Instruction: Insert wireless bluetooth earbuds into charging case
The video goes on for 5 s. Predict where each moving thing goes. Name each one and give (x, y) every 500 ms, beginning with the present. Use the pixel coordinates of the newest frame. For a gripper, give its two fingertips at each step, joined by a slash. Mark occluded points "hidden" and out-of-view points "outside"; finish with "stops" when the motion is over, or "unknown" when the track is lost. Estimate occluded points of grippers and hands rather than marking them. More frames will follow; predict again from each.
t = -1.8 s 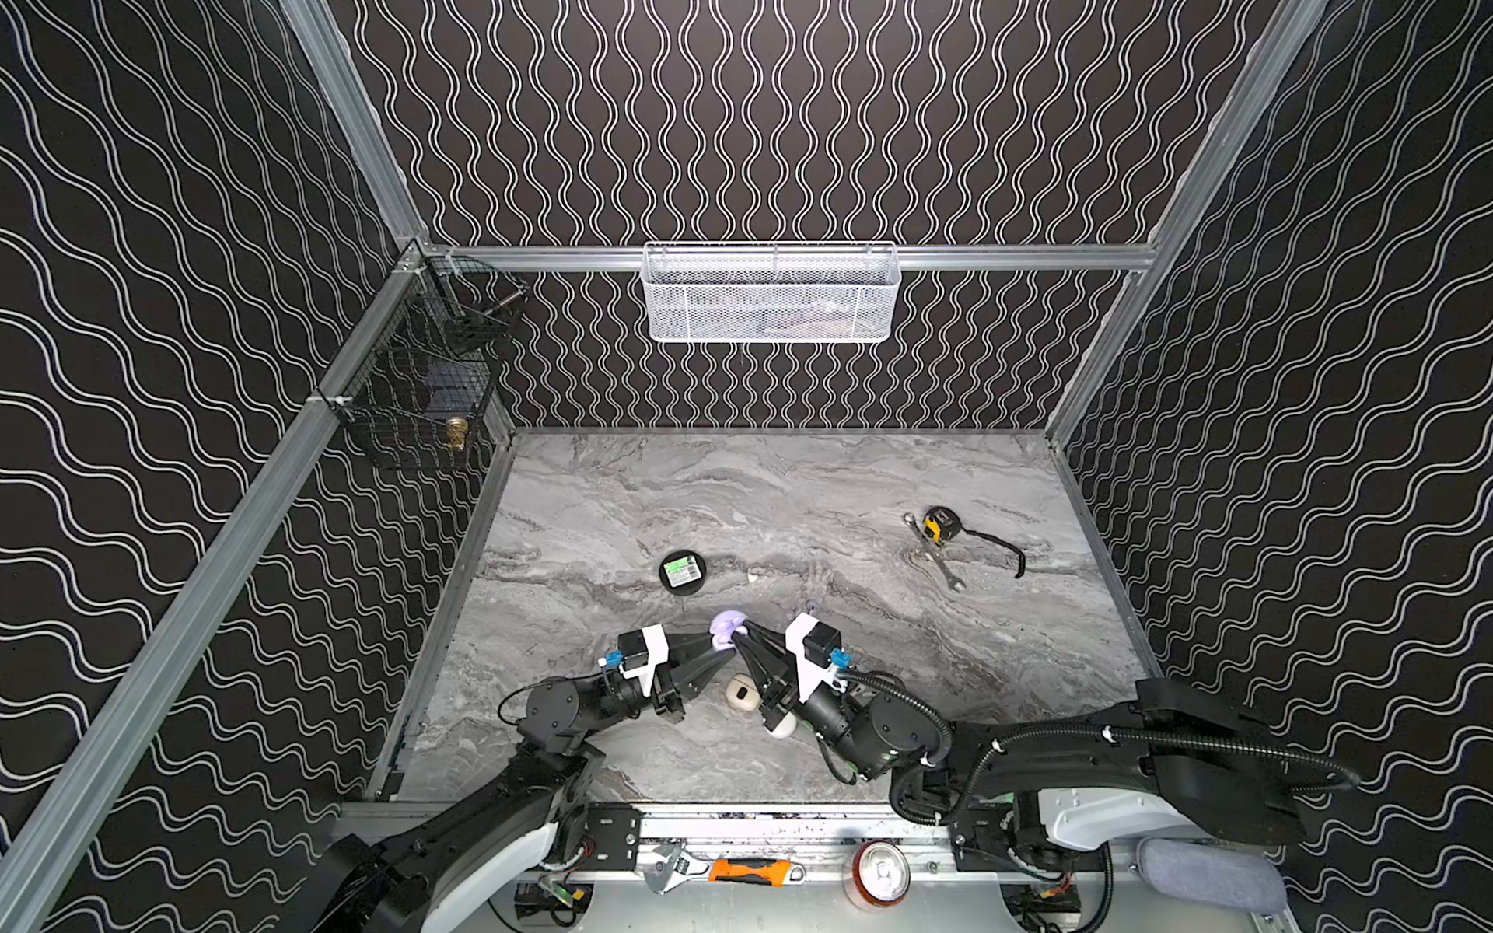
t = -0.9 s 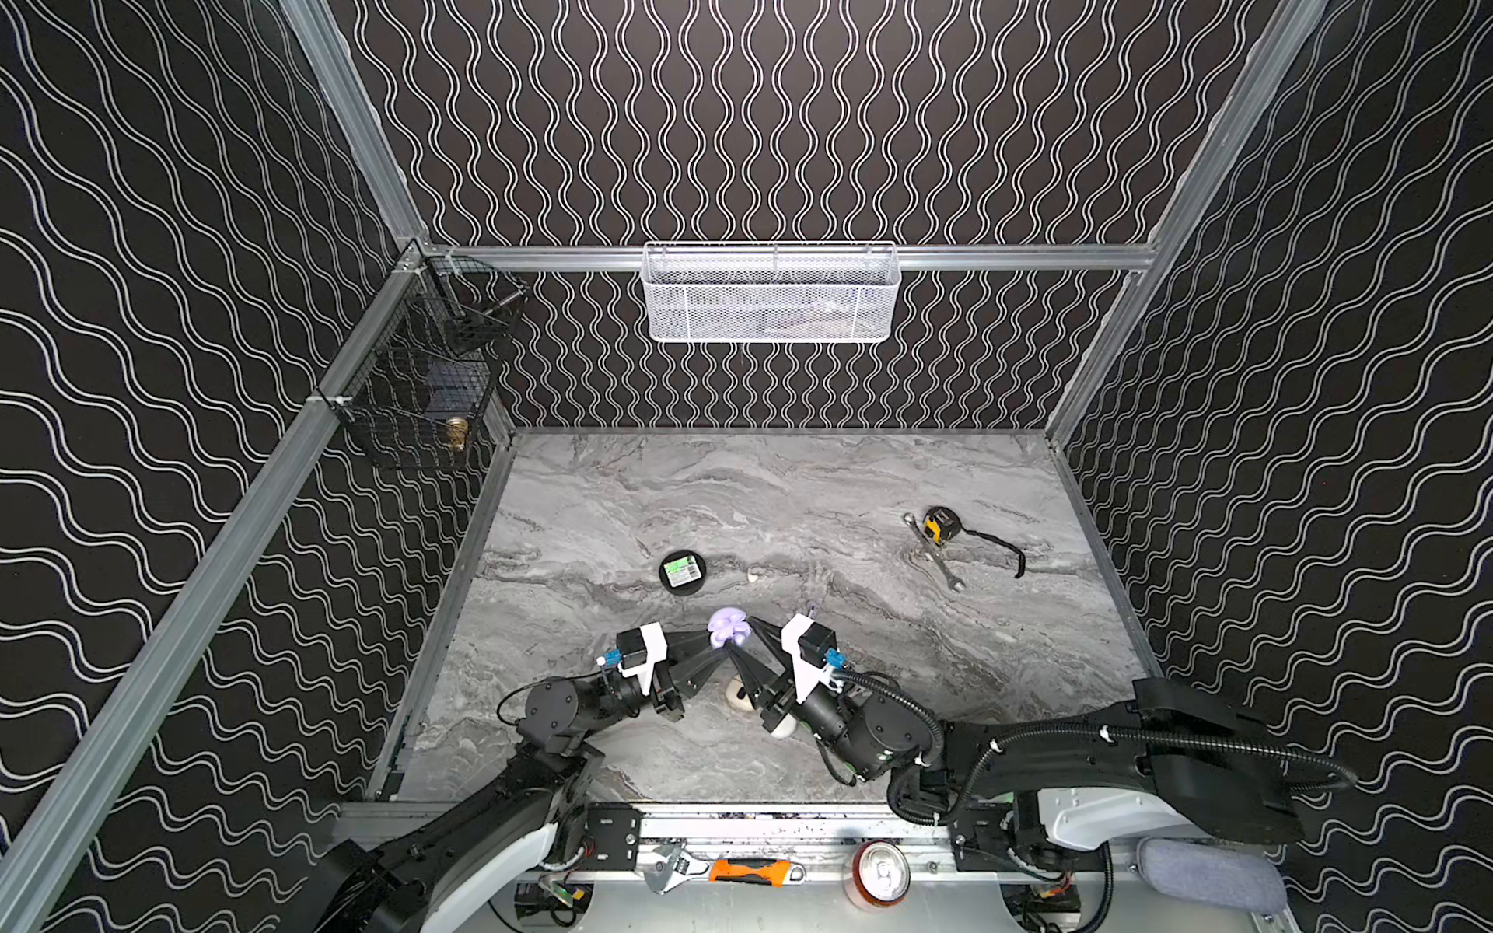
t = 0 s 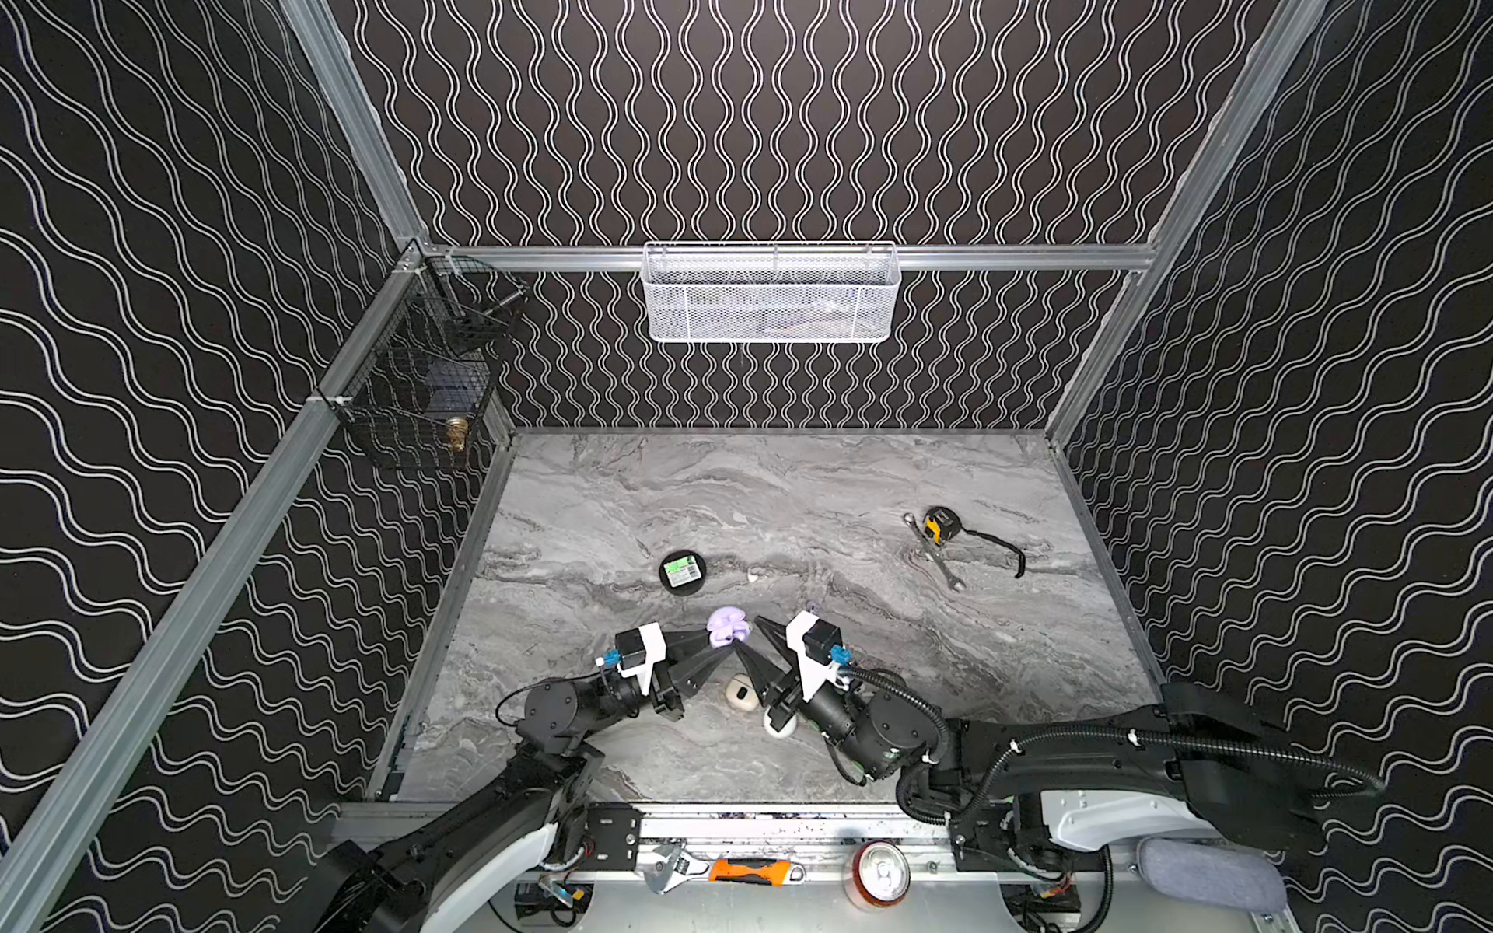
purple earbud charging case: (728, 627) (728, 627) (728, 627) (725, 618) (723, 613) (721, 613) (719, 612) (705, 604) stops
purple earbud: (735, 630) (735, 630) (735, 630) (732, 622) (730, 618) (728, 618) (726, 616) (714, 606) stops
left gripper: (714, 632)/(735, 646) (714, 632)/(735, 646) (714, 632)/(735, 646) (709, 623)/(730, 637) (707, 618)/(728, 632) (707, 618)/(728, 632) (705, 616)/(726, 630) (693, 610)/(714, 622) stops
right gripper: (735, 641)/(756, 616) (743, 638)/(761, 619) (766, 626)/(784, 610) (794, 623)/(802, 602) (804, 618)/(806, 597) (799, 616)/(801, 595) (790, 616)/(794, 595) (787, 620)/(791, 599) (784, 620)/(788, 602) (781, 623)/(786, 606) (784, 630)/(788, 616)

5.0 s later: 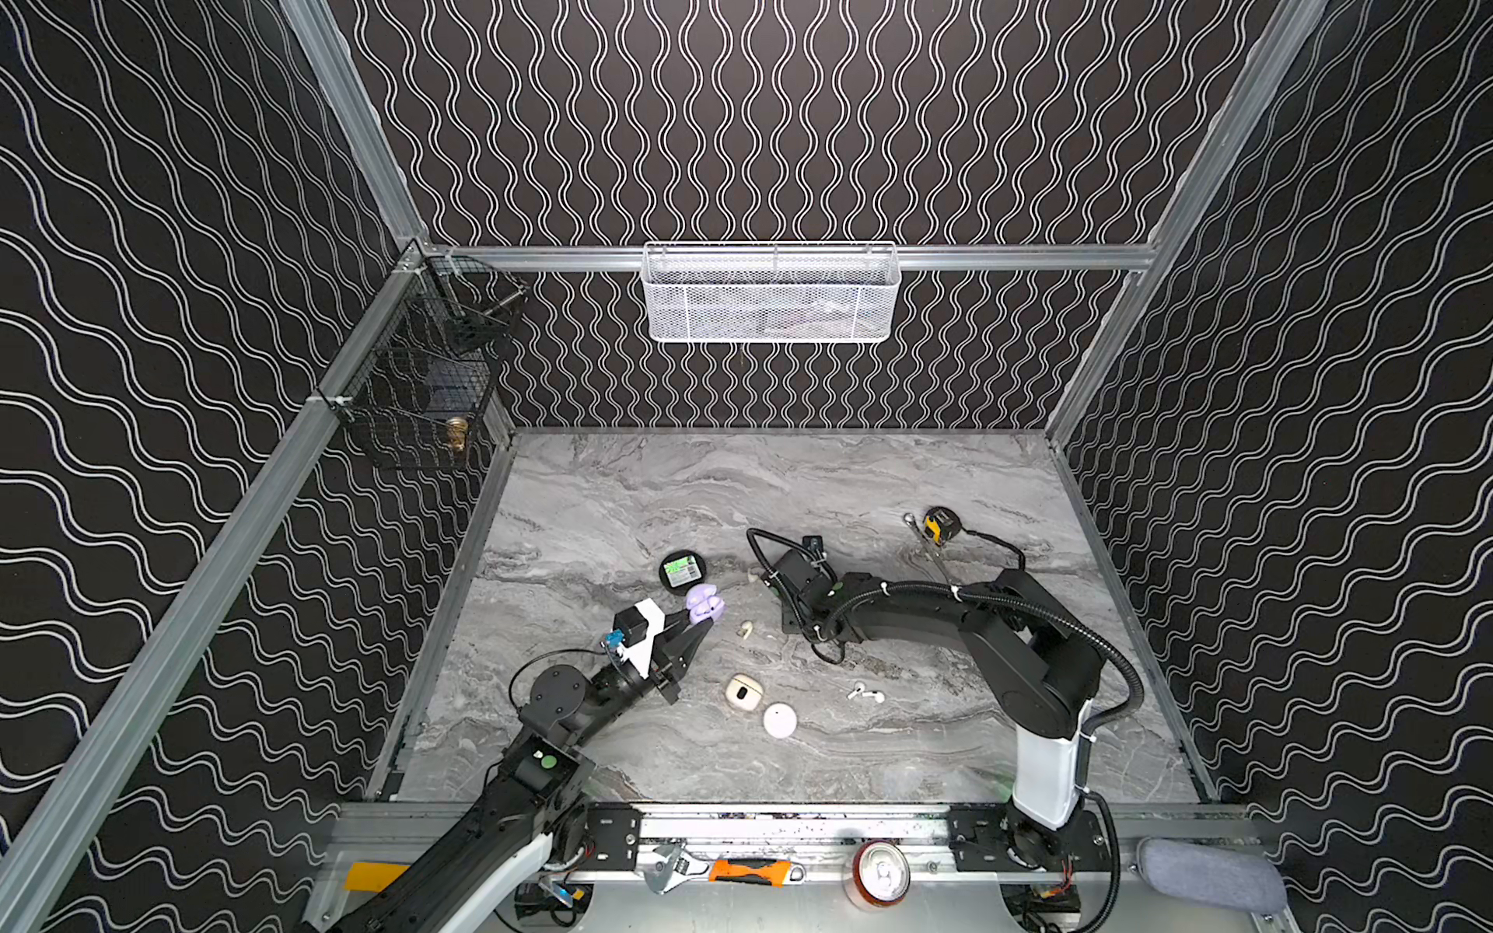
right gripper: (784, 630)/(788, 616) (785, 633)/(790, 620) (779, 625)/(784, 613) (761, 613)/(768, 602) (709, 604)/(721, 595) (693, 611)/(705, 599) (691, 606)/(702, 597) (695, 611)/(707, 599) (691, 606)/(702, 597) (696, 613)/(707, 601) (699, 620)/(710, 608)

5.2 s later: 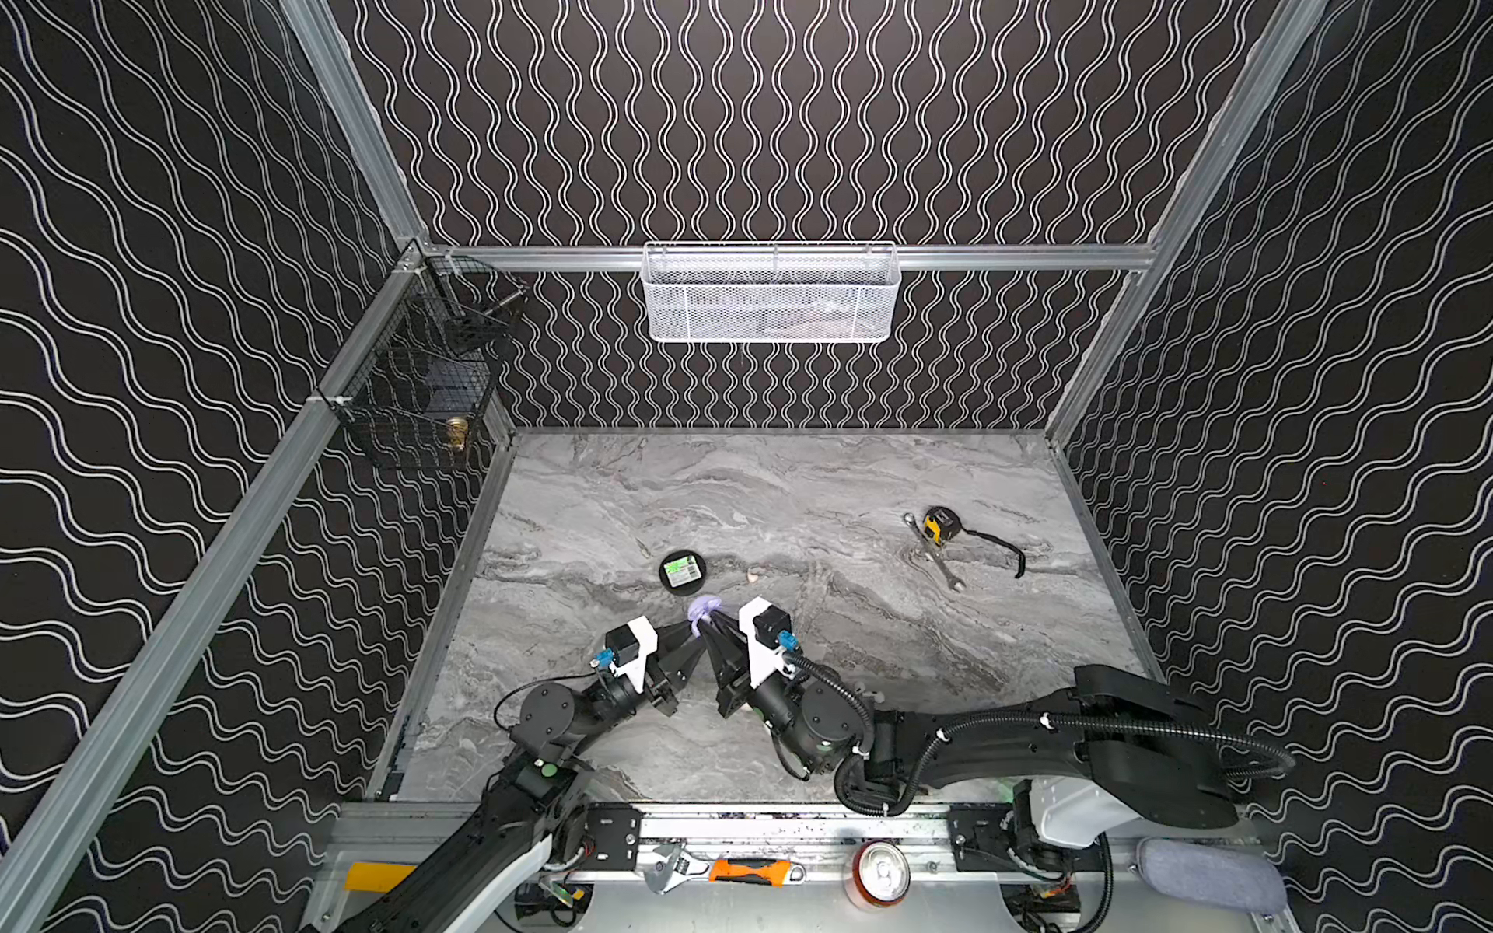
purple earbud charging case: (705, 613) (707, 613) (723, 625) (726, 628) (728, 629) (728, 627) (728, 627) (728, 627) (730, 626) (741, 638) (744, 640)
purple earbud: hidden (716, 616) (732, 630) hidden hidden hidden hidden hidden (737, 630) (748, 643) (751, 644)
purple earbud: (705, 616) (702, 620) (719, 632) hidden hidden hidden hidden hidden (725, 632) (735, 645) (737, 647)
left gripper: (691, 620)/(712, 632) (693, 620)/(714, 632) (707, 630)/(728, 644) (711, 631)/(731, 645) (714, 632)/(732, 646) (714, 630)/(732, 646) (714, 630)/(732, 646) (714, 630)/(732, 644) (714, 630)/(734, 644) (725, 641)/(746, 657) (728, 642)/(749, 660)
right gripper: (700, 623)/(712, 611) (709, 625)/(728, 609) (779, 541)/(795, 534) (740, 590)/(754, 581) (712, 626)/(723, 616) (713, 630)/(722, 618) (716, 628)/(725, 617) (716, 622)/(725, 612) (737, 609)/(748, 600) (757, 584)/(770, 575) (751, 608)/(761, 597)

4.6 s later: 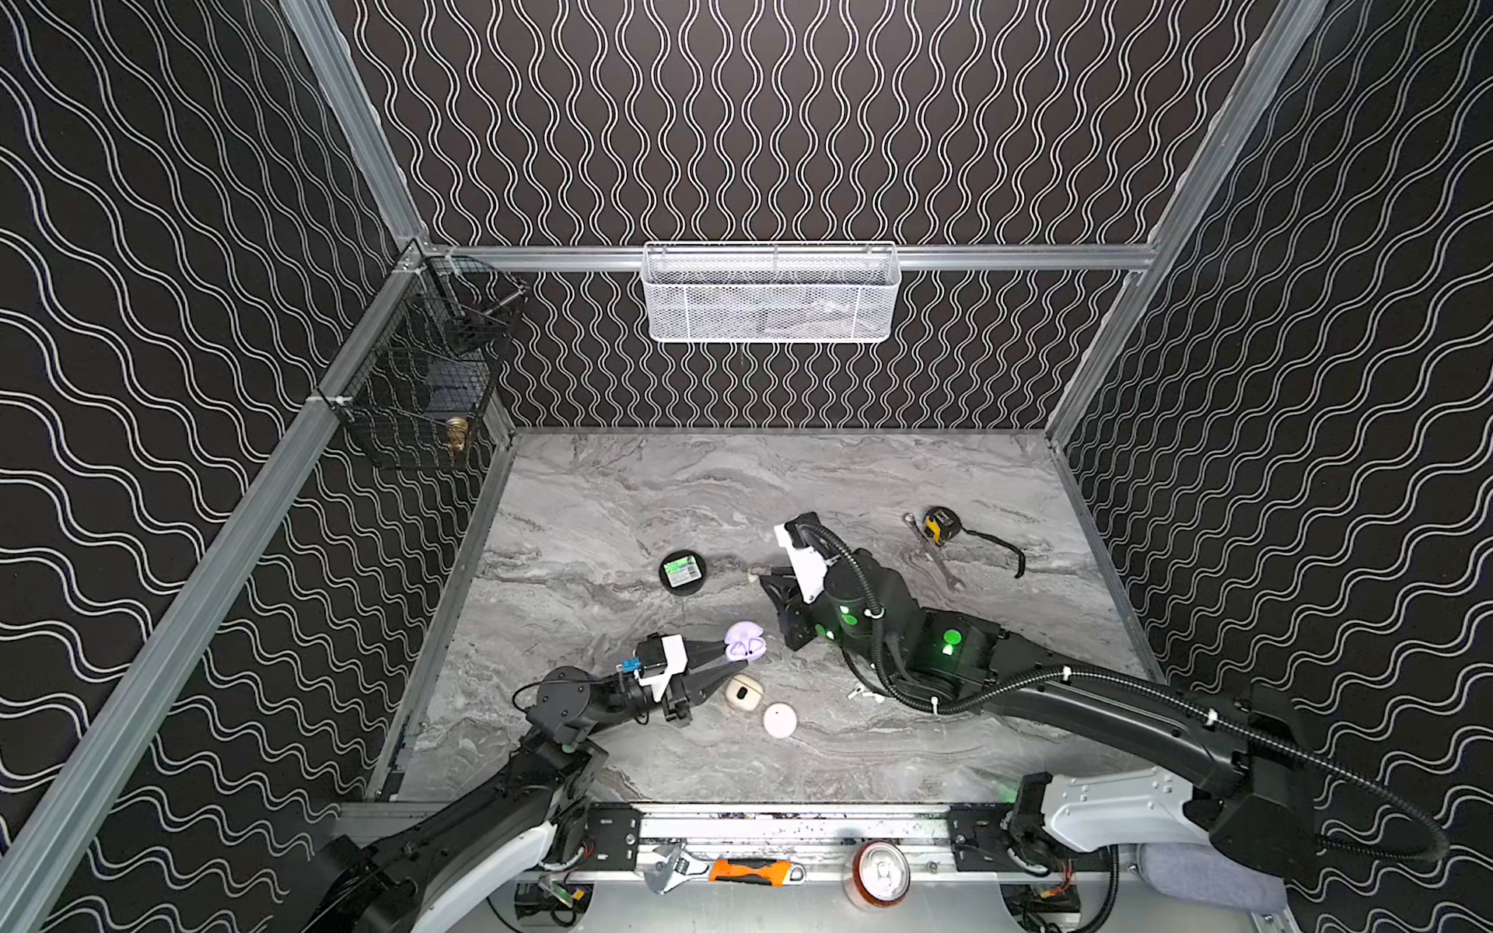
purple earbud charging case: (744, 641) (744, 639) (744, 648) (716, 588) (636, 590) hidden hidden hidden hidden (616, 569) (616, 569)
left gripper: (728, 644)/(749, 660) (728, 641)/(749, 660) (730, 641)/(751, 660) (702, 585)/(723, 599) (628, 593)/(647, 598) (610, 582)/(629, 588) (605, 565)/(626, 576) (602, 550)/(625, 565) (617, 576)/(641, 589) (636, 610)/(659, 619) (637, 611)/(660, 620)
right gripper: (761, 578)/(775, 569) (749, 616)/(758, 604) (749, 630)/(763, 613) (777, 604)/(800, 588) (777, 618)/(804, 603) (763, 644)/(792, 630) (745, 673)/(775, 659) (733, 705)/(763, 677) stops

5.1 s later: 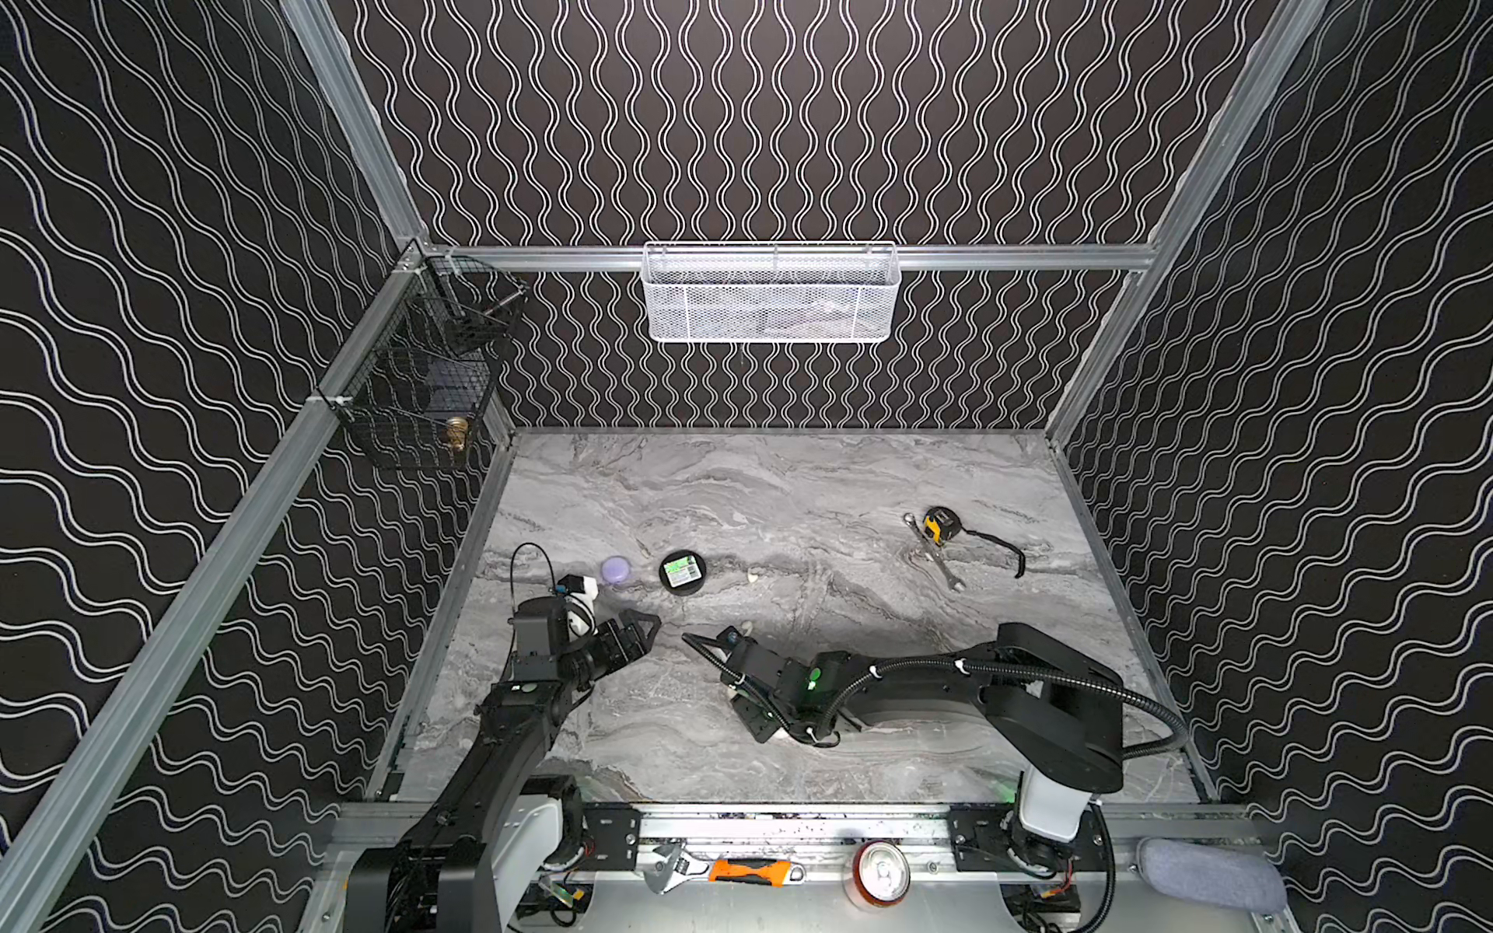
cream earbud charging case: (744, 693) (751, 677) (777, 634) (767, 623) (761, 618) (758, 617) (754, 616) (754, 616) (755, 616) (752, 625) (755, 646)
left gripper: (637, 611)/(660, 620) (646, 614)/(674, 624) (700, 604)/(723, 613) (731, 612)/(748, 633) (747, 614)/(760, 644) (746, 612)/(758, 645) (744, 613)/(758, 637) (744, 613)/(760, 631) (744, 615)/(762, 630) (739, 623)/(763, 639) (741, 640)/(767, 659)
right gripper: (732, 700)/(754, 681) (745, 689)/(761, 667) (768, 648)/(788, 625) (761, 640)/(782, 615) (757, 635)/(778, 611) (752, 633)/(774, 610) (749, 632)/(770, 609) (747, 634)/(770, 609) (748, 642)/(774, 609) (775, 659)/(810, 613) (777, 662)/(811, 615)

